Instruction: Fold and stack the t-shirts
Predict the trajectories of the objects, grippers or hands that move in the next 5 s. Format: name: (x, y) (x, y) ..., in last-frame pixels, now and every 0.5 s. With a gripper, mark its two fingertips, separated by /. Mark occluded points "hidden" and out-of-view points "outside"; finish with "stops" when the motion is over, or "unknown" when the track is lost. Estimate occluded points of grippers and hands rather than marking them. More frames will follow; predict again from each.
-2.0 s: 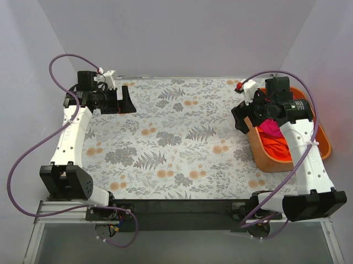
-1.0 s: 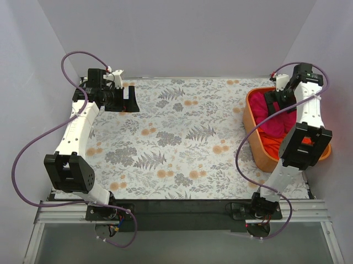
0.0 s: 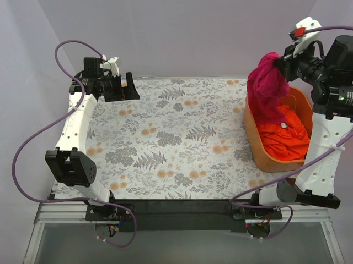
magenta t-shirt: (268, 88) (209, 82) (162, 127) (152, 135) (152, 135) (152, 135) (152, 134) (154, 134) (156, 140) stops
robot's left gripper: (123, 99)/(139, 97) (114, 89)/(128, 83) (114, 106)/(130, 104) (121, 151)/(133, 159) (111, 164)/(123, 173) (110, 163)/(122, 172) (107, 170)/(116, 177) (113, 144)/(114, 145) (107, 150)/(116, 154) (111, 160)/(120, 164) (106, 159)/(110, 161)
robot's right gripper: (275, 59)/(275, 59) (224, 25)/(224, 25) (200, 109)/(212, 96) (208, 144)/(214, 133) (196, 153)/(199, 146) (191, 159)/(193, 153) (198, 151)/(198, 151) (199, 131)/(199, 131) (184, 172)/(180, 161) (199, 158)/(200, 154) (210, 156)/(211, 152)

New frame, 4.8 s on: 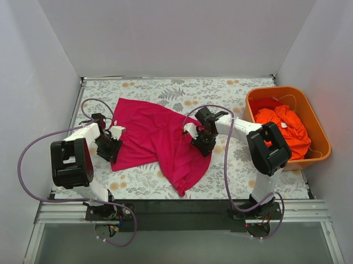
magenta t-shirt: (157, 140) (160, 137) (161, 136) (161, 136) (163, 130) (162, 130) (160, 130) (159, 128) (160, 122) (168, 87) (168, 78)
robot's left gripper: (109, 160)/(115, 163) (102, 149)/(104, 150) (110, 149)/(120, 155) (113, 165)/(118, 170) (104, 156)/(105, 157) (104, 160)/(104, 161) (104, 162)/(105, 162) (104, 162)/(105, 162) (104, 125)/(105, 126) (88, 62)/(90, 62) (70, 48)/(72, 48)
robot's right gripper: (204, 156)/(206, 153) (212, 141)/(214, 138) (211, 143)/(216, 136) (211, 150)/(214, 145) (214, 134)/(217, 131) (213, 153)/(215, 148) (208, 174)/(208, 165) (205, 164)/(205, 164) (213, 122)/(213, 122) (233, 44)/(233, 44) (268, 21)/(268, 21)

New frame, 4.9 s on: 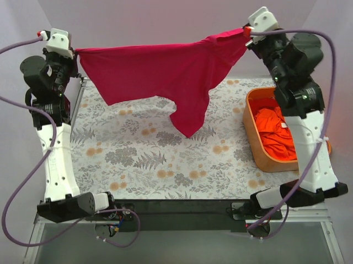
magenta t-shirt: (164, 76) (189, 90) (171, 138) (166, 147) (165, 142) (164, 137) stops
robot's left gripper: (73, 50)/(75, 51) (52, 57)/(55, 58) (86, 91)/(88, 92) (107, 119)/(108, 119) (103, 106)/(108, 107) (97, 107)/(106, 107) (107, 124)/(113, 123) (107, 126)/(114, 126) (107, 128)/(113, 127) (107, 128)/(107, 128) (106, 128)/(107, 128)
robot's right gripper: (260, 24)/(260, 24) (335, 10)/(335, 10) (237, 57)/(237, 57) (205, 85)/(205, 85) (201, 84)/(205, 75) (210, 87)/(217, 76) (219, 120)/(222, 117) (214, 116)/(219, 112) (216, 113)/(217, 113) (222, 114)/(224, 113) (225, 114)/(225, 114)

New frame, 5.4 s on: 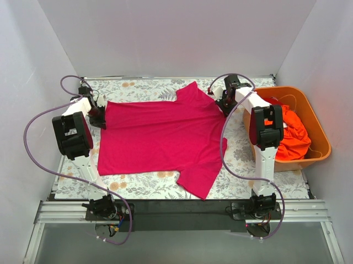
robot's left gripper: (104, 129)/(105, 129) (102, 129)/(109, 128) (106, 141)/(113, 141) (105, 169)/(112, 170) (102, 134)/(113, 137) (103, 100)/(113, 98) (103, 99)/(113, 99) (108, 101)/(116, 104) (112, 103)/(115, 104) (113, 102)/(116, 104) (110, 100)/(116, 102)
robot's right gripper: (227, 116)/(227, 116) (222, 115)/(228, 108) (214, 153)/(215, 150) (218, 168)/(219, 165) (212, 139)/(216, 130) (211, 99)/(217, 94) (209, 103)/(215, 99) (210, 104)/(213, 103) (211, 103)/(211, 103) stops

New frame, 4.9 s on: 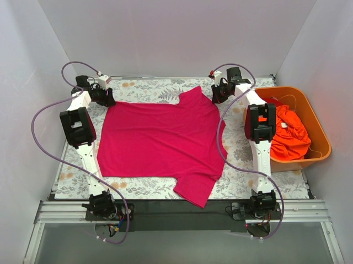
magenta t-shirt: (164, 141) (164, 141) (165, 141) (165, 140) (165, 144) (165, 150) stops
robot's left gripper: (111, 101)/(116, 103) (113, 101)/(115, 102) (113, 99)/(114, 99) (109, 99)/(110, 99) (105, 108)/(106, 109) (105, 124)/(106, 125) (103, 123)/(104, 124) (104, 129)/(105, 130) (143, 101)/(147, 106) (174, 112)/(179, 114) (181, 114)/(186, 115)
robot's right gripper: (213, 102)/(213, 102) (213, 102)/(213, 102) (213, 97)/(213, 97) (215, 98)/(215, 98) (218, 101)/(218, 101) (219, 118)/(219, 118) (216, 119)/(216, 119) (217, 127)/(217, 126) (215, 103)/(219, 100) (209, 110)/(215, 107) (206, 111)/(212, 108)

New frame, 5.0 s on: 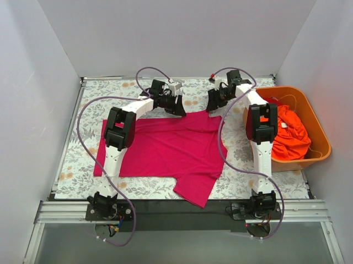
magenta t-shirt: (165, 150) (165, 150) (165, 150) (165, 152) (165, 152) (165, 152) (165, 152) (166, 152) (166, 150) (168, 144) (165, 132)
robot's left gripper: (182, 114)/(187, 115) (186, 115)/(186, 115) (184, 120)/(185, 121) (180, 143)/(182, 145) (167, 131)/(170, 135) (141, 125)/(146, 126) (136, 137)/(140, 139) (114, 129)/(117, 131) (104, 126)/(108, 127) (107, 122)/(112, 122) (108, 110)/(116, 110)
robot's right gripper: (206, 111)/(212, 108) (207, 112)/(207, 112) (208, 115)/(208, 115) (209, 136)/(209, 136) (207, 151)/(209, 147) (202, 128)/(203, 126) (208, 128)/(210, 126) (212, 128)/(213, 126) (216, 125)/(218, 123) (215, 116)/(217, 114) (210, 107)/(216, 100)

